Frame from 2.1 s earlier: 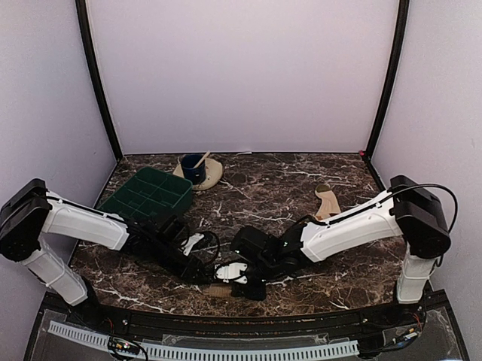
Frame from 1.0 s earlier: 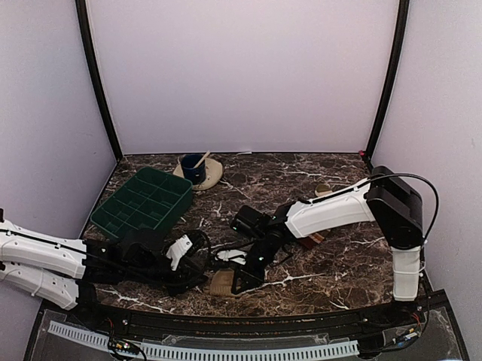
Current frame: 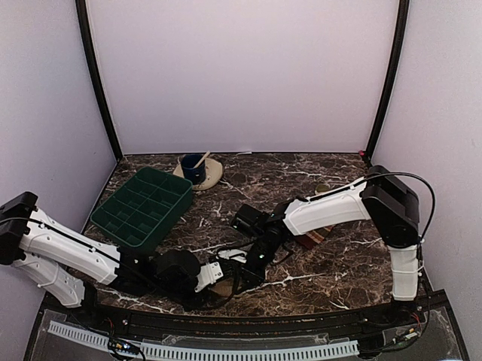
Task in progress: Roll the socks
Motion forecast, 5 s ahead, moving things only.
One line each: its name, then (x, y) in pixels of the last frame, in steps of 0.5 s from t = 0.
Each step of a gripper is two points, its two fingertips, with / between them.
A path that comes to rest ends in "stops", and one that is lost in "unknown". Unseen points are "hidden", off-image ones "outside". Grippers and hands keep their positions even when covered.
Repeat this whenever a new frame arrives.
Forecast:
tan ribbed sock: (224, 283) (224, 283) hidden hidden hidden (233, 284) (236, 282) (236, 282) (234, 284) (231, 285) (229, 286)
left gripper: (226, 296)/(228, 278) (229, 296)/(231, 278) (233, 293)/(234, 278) (235, 291)/(236, 279) (234, 291)/(235, 282) (229, 293)/(232, 287) (228, 292)/(230, 288) (227, 292)/(230, 288) stops
right gripper: (233, 293)/(236, 286) (234, 293)/(237, 286) (235, 293)/(238, 286) (235, 293)/(238, 285) (239, 292)/(240, 284) (247, 291)/(245, 281) (254, 286)/(251, 276) (259, 279)/(258, 271) (250, 287)/(251, 280) (242, 291)/(243, 283) (240, 294)/(241, 285)

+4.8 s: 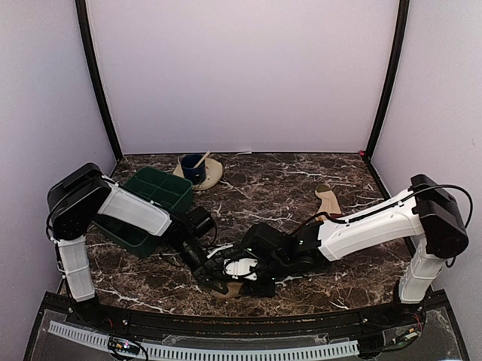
left gripper: (224, 293)/(227, 290) (224, 294)/(227, 290) (224, 294)/(227, 290) (220, 292)/(223, 288) (216, 290)/(219, 286) (214, 291)/(217, 286) (213, 292)/(216, 286) (221, 292)/(223, 284) (233, 292)/(234, 281) (243, 292)/(243, 278) (246, 292)/(246, 280)

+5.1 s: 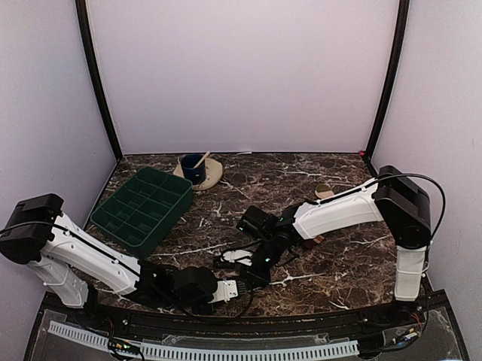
tan ribbed sock: hidden hidden hidden (236, 283) (236, 283) (234, 285) (231, 286) (229, 288) (226, 290) stops
left gripper: (247, 292)/(247, 280) (248, 291)/(249, 282) (239, 292)/(241, 285) (230, 293)/(232, 288) (229, 292)/(231, 288) (227, 290)/(229, 287) (225, 291)/(228, 288) (224, 293)/(227, 289) stops
right gripper: (240, 290)/(240, 281) (242, 290)/(241, 281) (246, 291)/(244, 281) (250, 288)/(247, 279) (254, 280)/(252, 272) (256, 275)/(255, 268) (248, 288)/(248, 281) (238, 295)/(240, 286) (235, 297)/(236, 288) (234, 298)/(234, 289) (231, 298)/(232, 289)

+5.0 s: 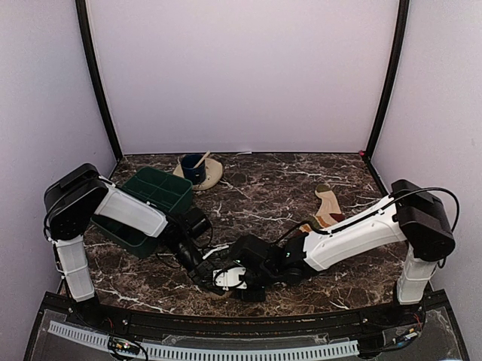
tan ribbed sock: (224, 290) (221, 289) (217, 287) (215, 286) (217, 283) (221, 276) (217, 260) (198, 229) (184, 206) (181, 200) (177, 193)
green divided tray: (142, 209) (142, 209) (142, 209) (142, 209) (142, 209) (142, 209) (142, 209) (142, 209) (145, 210) (151, 214) (158, 218)
left gripper: (221, 295)/(224, 291) (219, 293)/(222, 289) (214, 290)/(218, 285) (206, 281)/(216, 274) (189, 265)/(200, 258) (153, 236)/(164, 230) (128, 219)/(137, 214) (122, 224)/(129, 220) (119, 228)/(125, 225) (121, 229)/(127, 226) (123, 230)/(129, 227)
right gripper: (231, 298)/(232, 289) (229, 295)/(230, 288) (225, 292)/(227, 286) (223, 290)/(225, 284) (224, 288)/(226, 281) (228, 280)/(230, 274) (223, 264)/(225, 258) (203, 231)/(206, 226) (189, 208)/(192, 203) (186, 202)/(189, 197) (182, 196)/(186, 191)

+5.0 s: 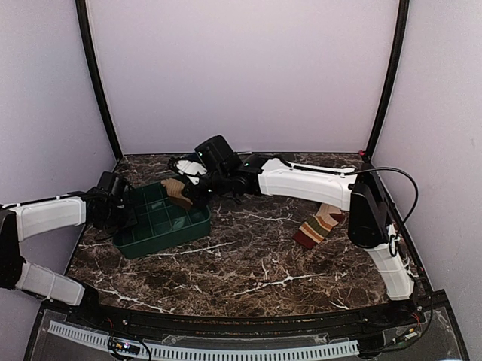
tan ribbed sock: (177, 193) (178, 199) (174, 210) (178, 218) (177, 222) (178, 224) (178, 225) (188, 227) (191, 228) stops
green divided tray: (158, 218) (161, 224) (163, 229) (163, 229) (163, 229) (163, 229) (163, 229) (173, 231) (176, 233) (178, 234) (180, 235)
left gripper: (123, 230)/(129, 227) (123, 239)/(129, 235) (123, 249)/(129, 246) (120, 244)/(127, 239) (117, 234)/(125, 228) (115, 235)/(123, 229) (116, 240)/(123, 235) (129, 248)/(136, 241) (145, 250)/(150, 243) (155, 245)/(158, 237) (158, 243)/(161, 235)
right gripper: (182, 196)/(185, 190) (182, 203)/(185, 197) (177, 215)/(180, 210) (177, 224)/(181, 219) (175, 228)/(179, 222) (175, 229)/(179, 223) (176, 229)/(180, 224) (186, 232)/(190, 227) (190, 233)/(193, 228) (193, 234)/(196, 229) (195, 236)/(200, 231)

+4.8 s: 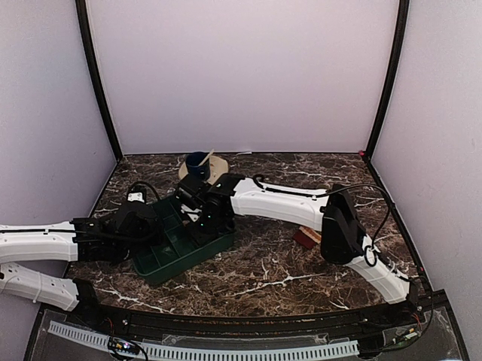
tan ribbed sock: (194, 229) hidden (206, 236) (206, 236) (206, 237) (205, 236) (205, 236) (205, 236) (205, 236) (205, 236) (202, 233)
left gripper: (158, 243)/(161, 235) (159, 242)/(162, 235) (159, 242)/(162, 235) (159, 242)/(162, 235) (159, 243)/(162, 235) (159, 242)/(162, 235) (160, 237)/(164, 230) (168, 233)/(174, 224) (181, 238)/(189, 231) (179, 240)/(186, 231) (178, 235)/(187, 226)
right gripper: (194, 235)/(197, 230) (199, 238)/(205, 234) (199, 235)/(207, 231) (197, 231)/(207, 227) (200, 235)/(207, 231) (201, 232)/(207, 228) (209, 220)/(217, 217) (236, 219)/(244, 217) (254, 218)/(263, 219) (263, 220)/(272, 221) (274, 222)/(283, 222)

